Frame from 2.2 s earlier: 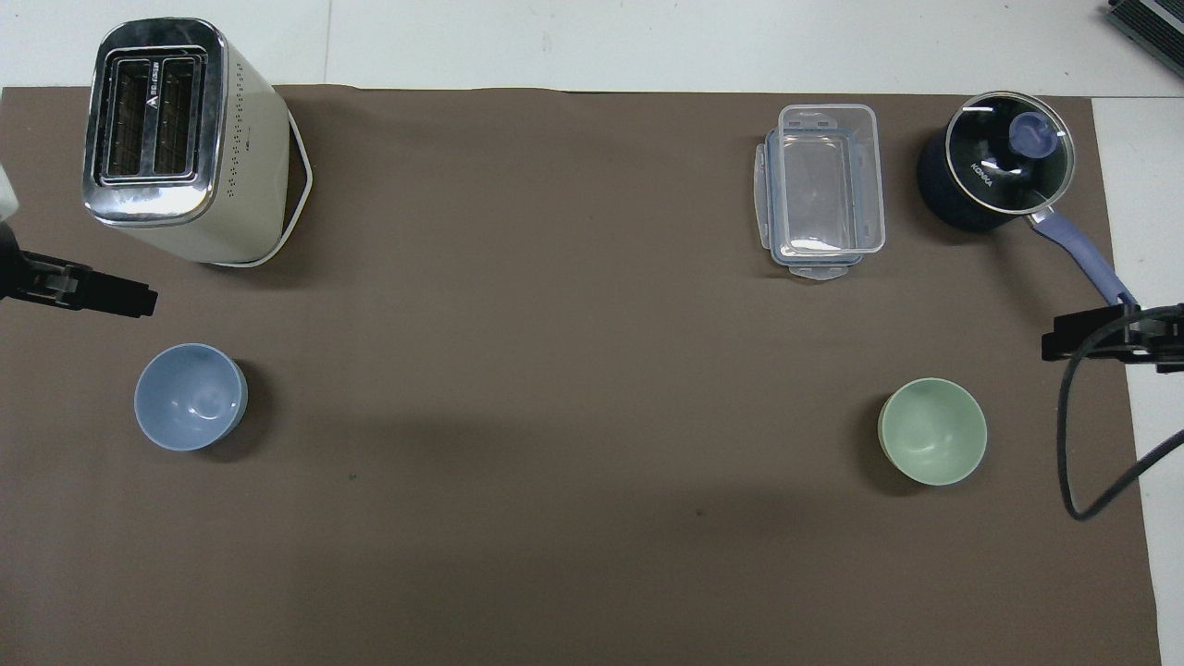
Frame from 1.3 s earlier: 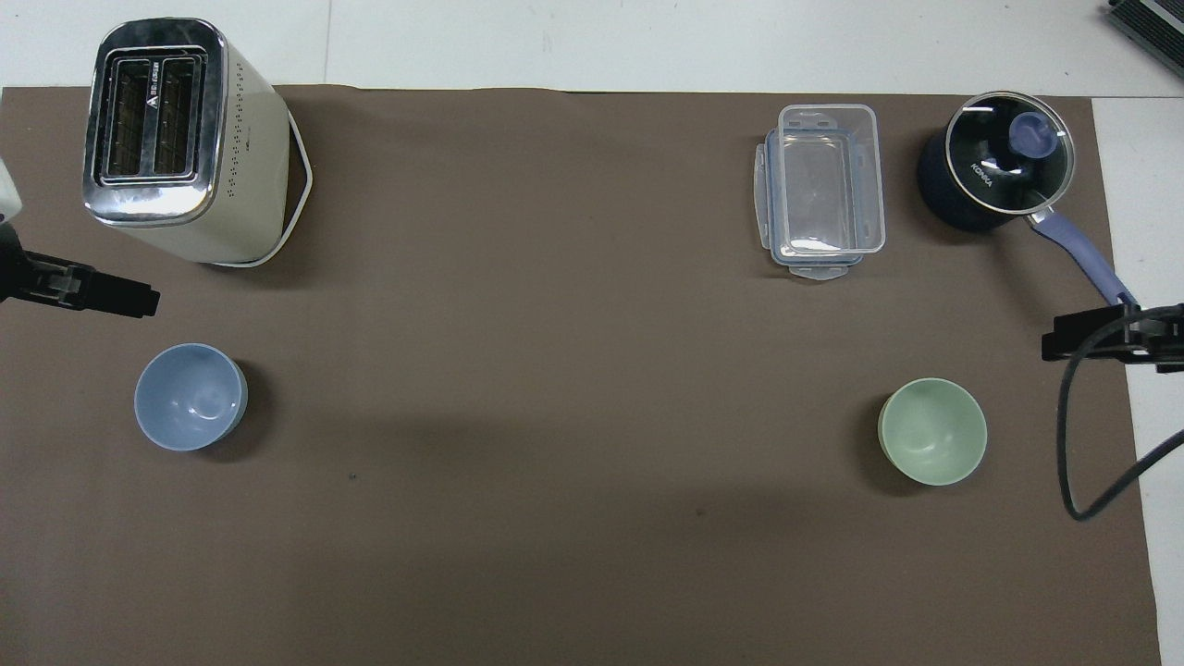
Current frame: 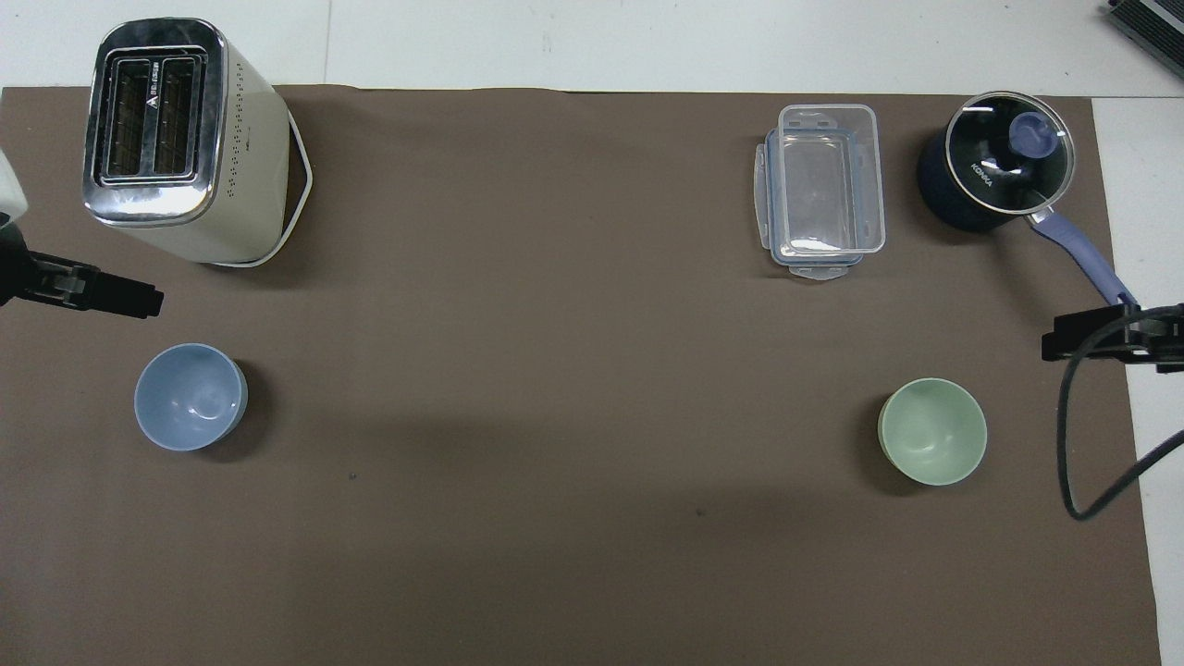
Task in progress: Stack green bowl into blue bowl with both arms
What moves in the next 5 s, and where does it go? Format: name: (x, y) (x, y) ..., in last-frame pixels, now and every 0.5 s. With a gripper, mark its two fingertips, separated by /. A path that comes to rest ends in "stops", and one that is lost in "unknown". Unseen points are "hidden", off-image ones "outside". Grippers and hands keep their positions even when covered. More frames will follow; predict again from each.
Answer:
robot's left gripper: (150, 301)/(54, 281) (151, 301)/(56, 281) (151, 301)/(56, 281) (151, 301)/(56, 281) (151, 301)/(56, 281) (151, 301)/(55, 281) (150, 301)/(55, 281) (155, 321)/(65, 301) (110, 359)/(32, 340) (141, 372)/(73, 362) (173, 384)/(110, 378)

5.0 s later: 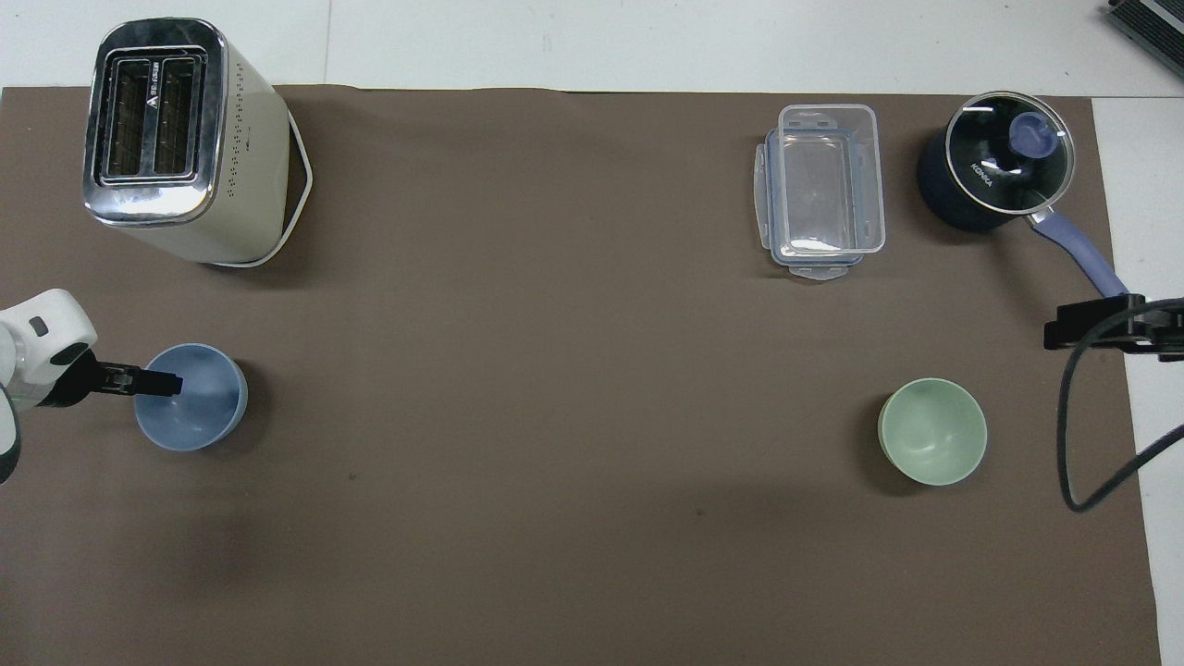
blue bowl: (191, 396) (197, 395) (219, 388) (325, 387) (501, 413) (581, 412) (607, 418) stops
robot's left gripper: (172, 383)/(109, 377) (177, 395)/(148, 394) (156, 373)/(153, 373) (276, 372)/(273, 371) (464, 408)/(461, 407) (539, 407)/(537, 406) (566, 411)/(561, 411) (588, 412)/(538, 408) (527, 389)/(459, 380) (349, 369)/(272, 353) (179, 323)/(80, 302)

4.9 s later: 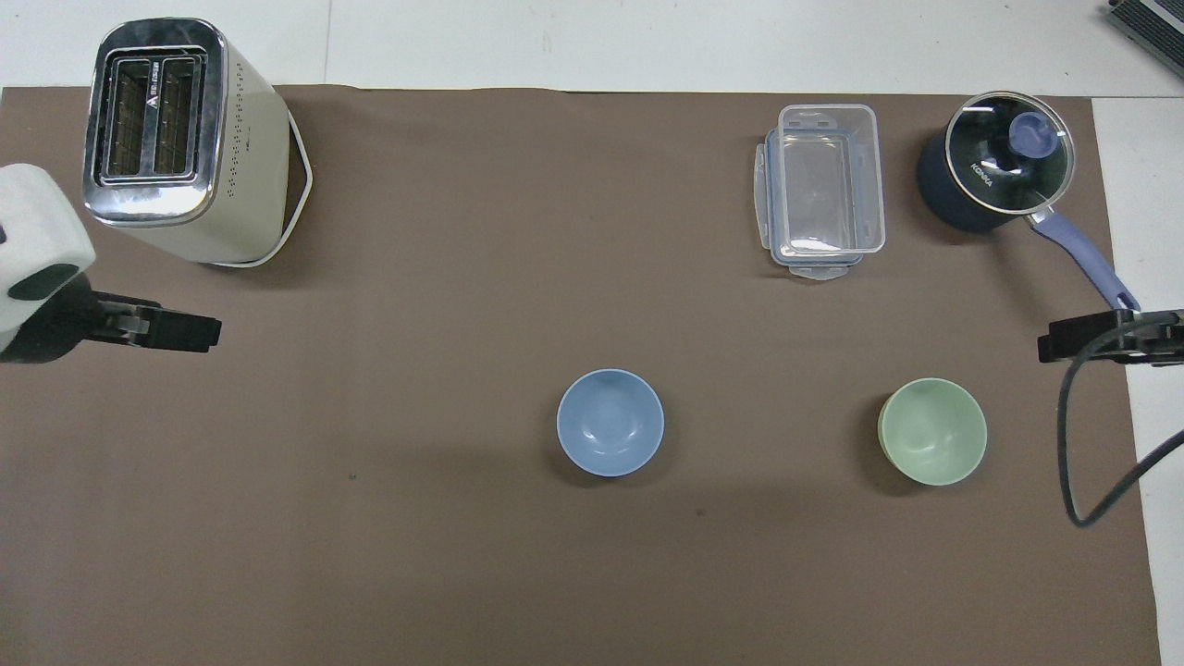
green bowl: (932, 431) (932, 431) (932, 431) (932, 431) (932, 431) (931, 429) (926, 413) (899, 385) (770, 390) (678, 400) (639, 406)
robot's left gripper: (208, 329)/(113, 311) (151, 302)/(52, 280) (154, 316)/(56, 294) (154, 322)/(56, 301) stops
robot's right gripper: (1153, 352)/(1048, 349) (1095, 347)/(1008, 352) (1038, 379)/(967, 388) (1011, 408)/(945, 415) (1003, 419)/(939, 426) (979, 422)/(959, 425) (979, 409)/(975, 409) (967, 375)/(964, 376) (813, 391)/(809, 391) (731, 401)/(727, 401) (689, 409)/(685, 409)

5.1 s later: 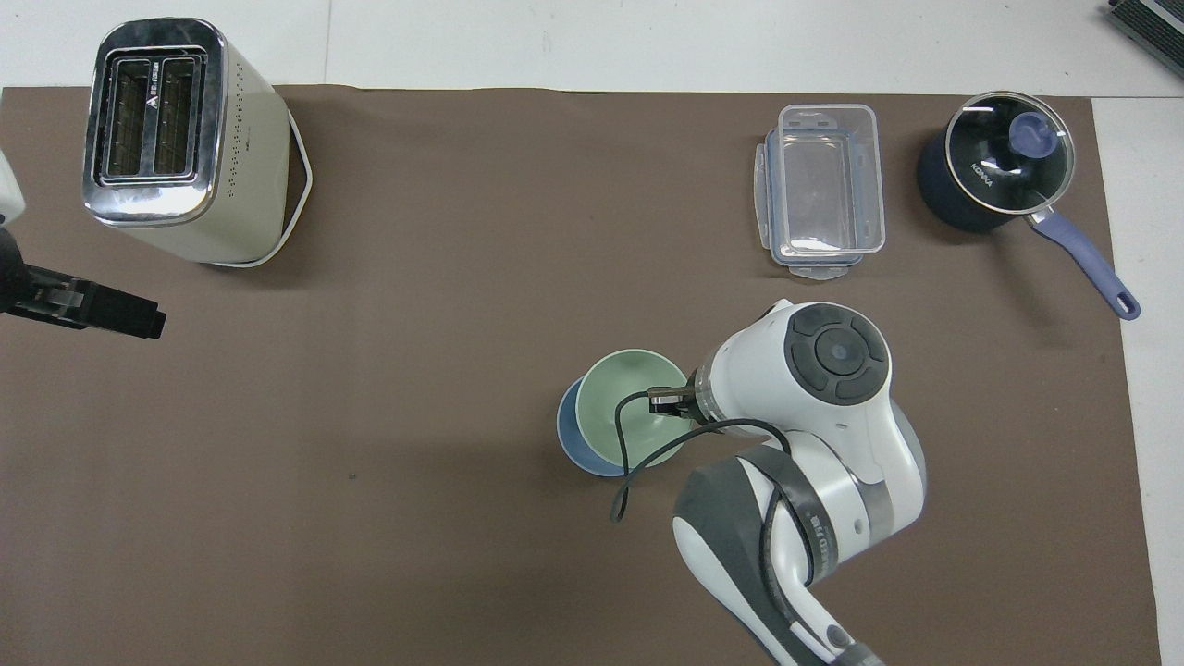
green bowl: (635, 407) (623, 416) (618, 416) stops
robot's right gripper: (688, 409)/(685, 409) (675, 419)/(672, 419) (670, 418)/(666, 418) (666, 419)/(663, 419) (659, 427)/(655, 427) (669, 426)/(647, 426) (705, 389)/(636, 385) (812, 329)/(734, 323) (961, 302)/(870, 289) (1122, 324)/(1014, 299) outside/(1099, 317)

